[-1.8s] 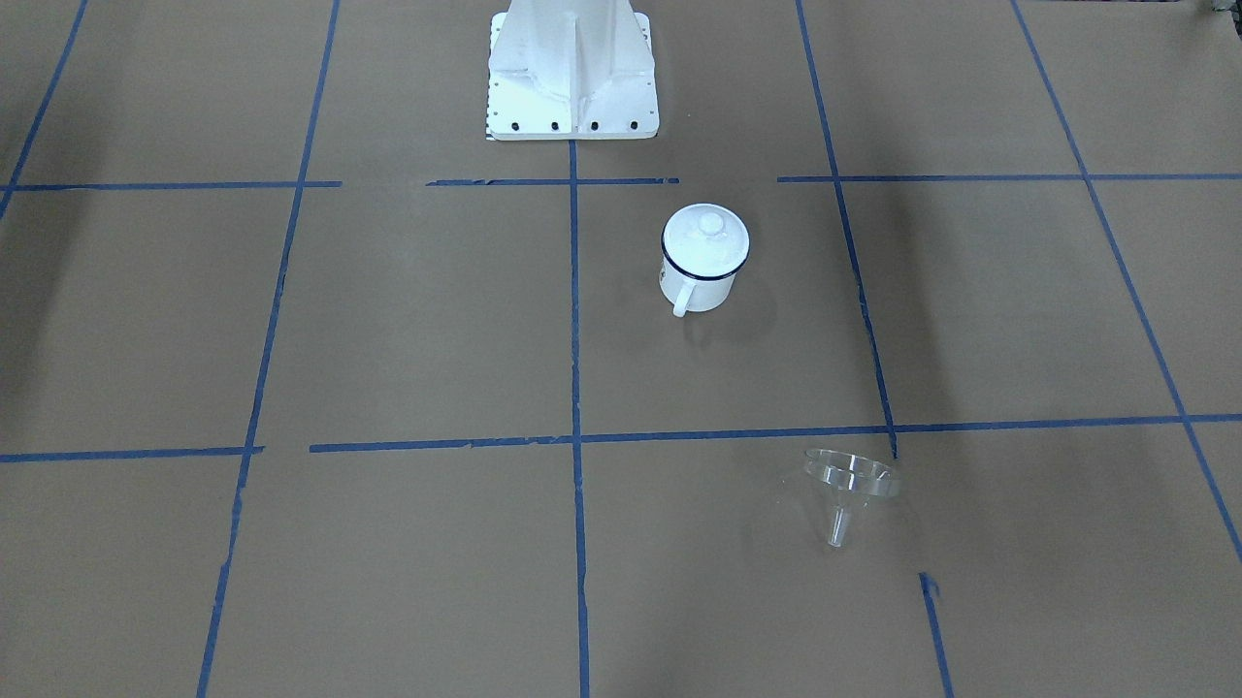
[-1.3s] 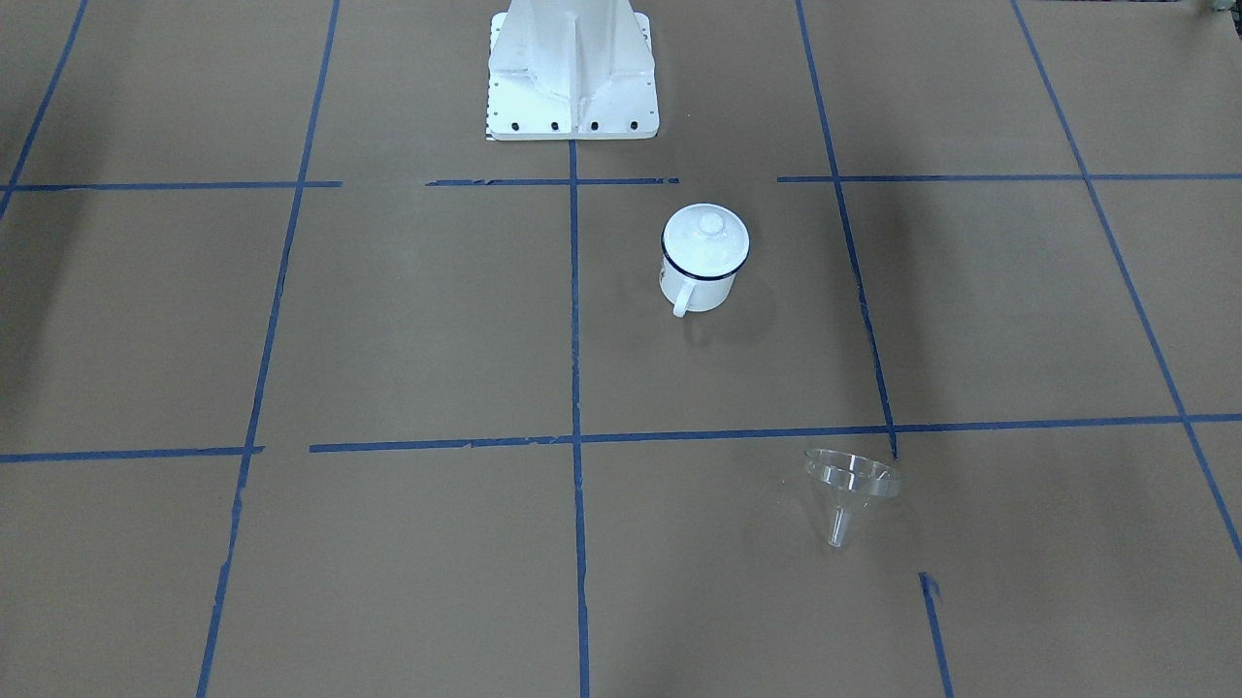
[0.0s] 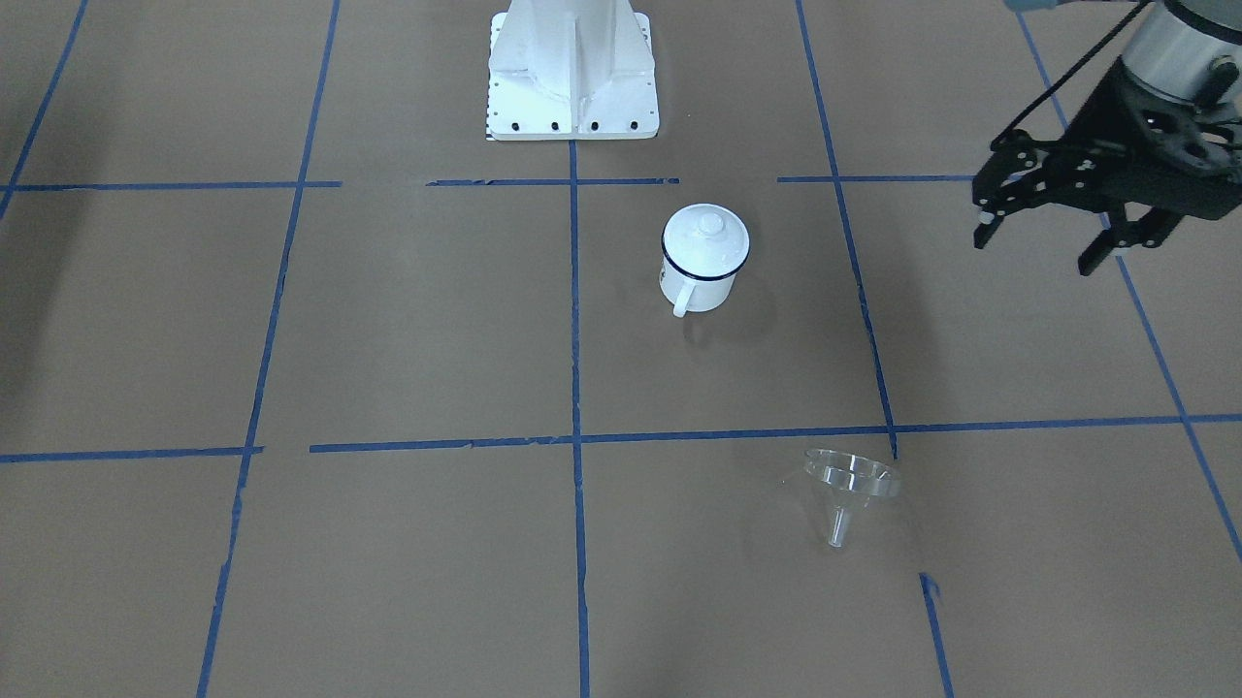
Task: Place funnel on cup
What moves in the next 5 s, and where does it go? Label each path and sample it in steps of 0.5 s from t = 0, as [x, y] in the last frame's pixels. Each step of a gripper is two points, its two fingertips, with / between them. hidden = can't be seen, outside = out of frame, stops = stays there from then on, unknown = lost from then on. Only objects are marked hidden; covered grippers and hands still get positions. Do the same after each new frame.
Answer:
white round lid: [706, 237] [706, 237] [706, 237] [706, 237] [706, 238] [705, 239] [711, 239] [754, 231] [791, 246] [821, 285] [814, 296]
robot's left gripper: [1072, 270]/[976, 245] [872, 238]/[789, 228] [782, 212]/[708, 214] [755, 217]/[689, 220] [742, 223]/[688, 225] [732, 230]/[688, 231] [723, 228]/[696, 228] [761, 207]/[733, 208] [847, 242]/[819, 243] [852, 281]/[828, 282] [826, 282]/[799, 283]

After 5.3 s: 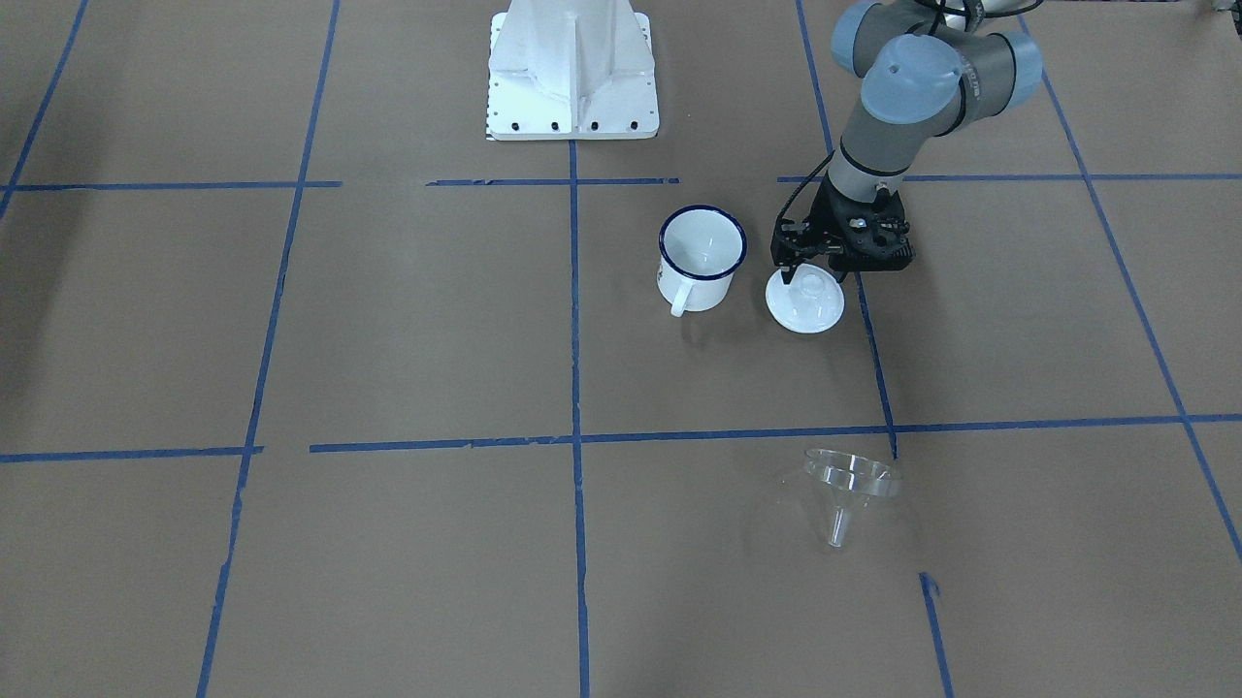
clear plastic funnel: [848, 489] [848, 489] [848, 489] [846, 485] [842, 478] [838, 471] [838, 393] [839, 285] [810, 216] [757, 202] [724, 209]
robot's left gripper: [840, 277]/[781, 277] [864, 320]/[800, 331] [863, 417]/[826, 446] [856, 460]/[826, 494] [840, 479]/[823, 497] [824, 485]/[822, 487] [812, 422]/[809, 424] [825, 287]/[820, 289] [746, 200]/[741, 202] [685, 205]/[680, 206] [674, 214]/[669, 215]

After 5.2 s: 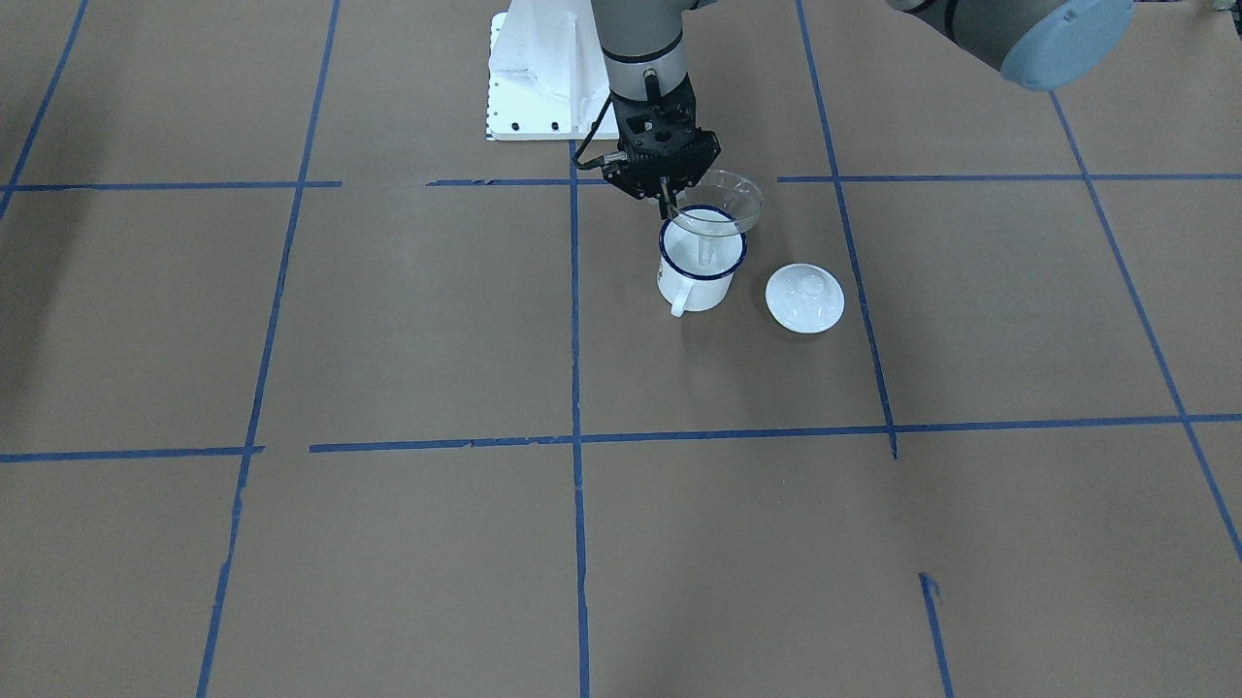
clear plastic funnel: [714, 211] [707, 226] [702, 237] stops
robot's left gripper: [673, 215]/[668, 216] [676, 227]/[671, 227] [696, 227]/[645, 237] [701, 218]/[628, 229] [773, 247]/[689, 255] [1035, 311]/[937, 308] outside outside outside outside outside

